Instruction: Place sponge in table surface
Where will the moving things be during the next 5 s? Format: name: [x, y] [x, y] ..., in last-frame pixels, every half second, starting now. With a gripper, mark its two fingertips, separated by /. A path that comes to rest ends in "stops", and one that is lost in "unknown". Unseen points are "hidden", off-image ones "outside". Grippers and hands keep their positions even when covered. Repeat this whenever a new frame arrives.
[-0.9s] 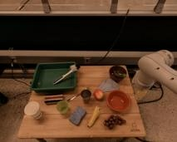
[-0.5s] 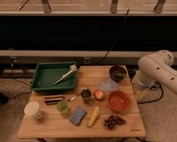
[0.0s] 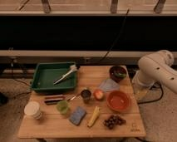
robot's right gripper: [137, 99]/[132, 83] [137, 99]/[132, 83] [137, 99]/[132, 83] [137, 99]/[132, 83] [134, 98]/[129, 81] [116, 97]/[109, 81] [98, 101]/[88, 87] [89, 110]/[77, 98] [83, 114]/[71, 103] [84, 115]/[73, 105] [85, 116]/[74, 106]

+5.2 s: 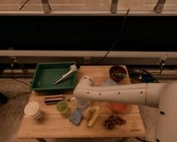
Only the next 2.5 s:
blue sponge: [78, 116] [77, 116] [77, 116] [79, 115] [79, 111] [78, 112]
robot's right gripper: [85, 116]/[74, 106] [84, 117]/[73, 107] [81, 114]/[78, 112] [82, 111]/[81, 111] [82, 107]/[81, 106] [83, 110]/[78, 105]

